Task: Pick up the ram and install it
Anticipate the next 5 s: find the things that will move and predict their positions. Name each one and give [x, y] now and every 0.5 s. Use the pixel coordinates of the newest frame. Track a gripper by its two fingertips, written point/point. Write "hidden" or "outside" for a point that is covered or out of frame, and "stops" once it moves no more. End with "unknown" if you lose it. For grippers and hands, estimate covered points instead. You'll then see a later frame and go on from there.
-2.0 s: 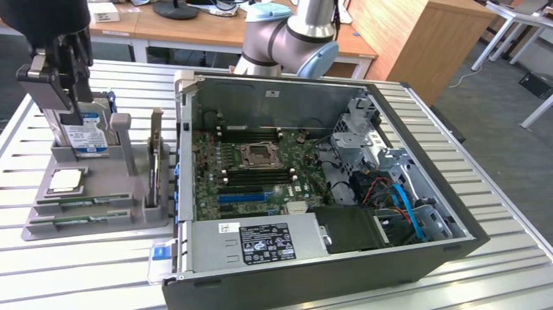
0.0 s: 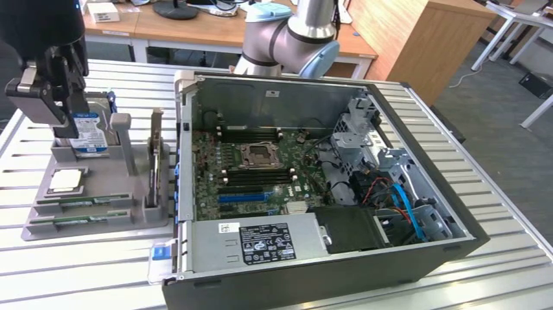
black two-finger gripper: [67, 137]/[79, 112] [68, 141]/[80, 116] [70, 146]/[81, 120] [72, 151]/[83, 125] [73, 155]/[84, 129] [75, 160]/[86, 134] [77, 164]/[87, 139] [78, 169]/[88, 143] [79, 173]/[89, 147] [81, 176]/[90, 152] [82, 180]/[91, 156]

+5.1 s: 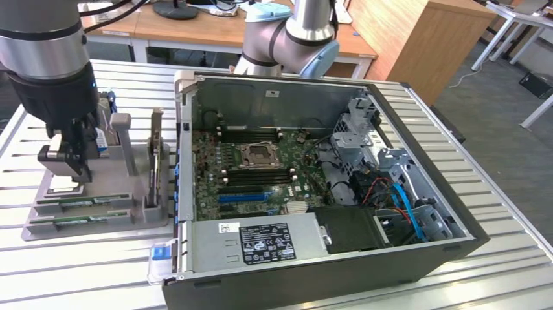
black two-finger gripper: [82, 181]/[91, 157] [82, 182]/[91, 158] [82, 185]/[90, 160] [81, 190]/[89, 164] [79, 194]/[88, 167] [78, 198]/[88, 171] [82, 203]/[91, 177] [84, 208]/[93, 182] [86, 212]/[94, 185] [87, 214]/[95, 188] [87, 216]/[95, 190]

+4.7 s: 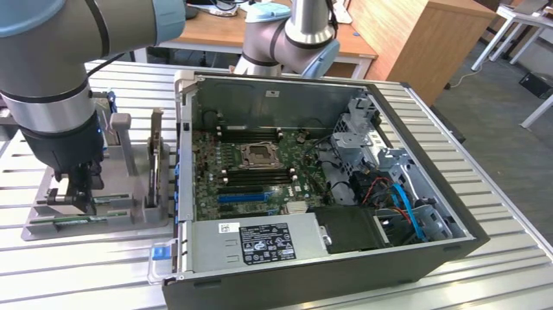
black two-finger gripper: [87, 214]/[95, 188] [86, 218]/[95, 191] [87, 219]/[95, 192] [88, 220]/[95, 194] [88, 223]/[96, 196] [89, 225]/[97, 198] [90, 226]/[97, 200] [90, 227]/[97, 203] stops

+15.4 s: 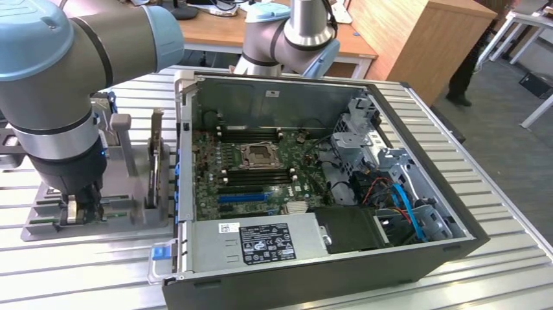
green RAM stick: [79, 220] [78, 218] [77, 217] [76, 215] [73, 210] [70, 204] [66, 199] [63, 193] [59, 186] [54, 180] [51, 174]
black two-finger gripper: [92, 220]/[93, 217] [92, 219]/[93, 215] [91, 217]/[92, 214] [90, 215]/[91, 212] [88, 209]/[89, 206] [86, 203]/[86, 200] [83, 197]/[84, 194] [81, 191]/[82, 188] [78, 185]/[79, 182] [74, 178]/[75, 175] [72, 173]/[73, 170]

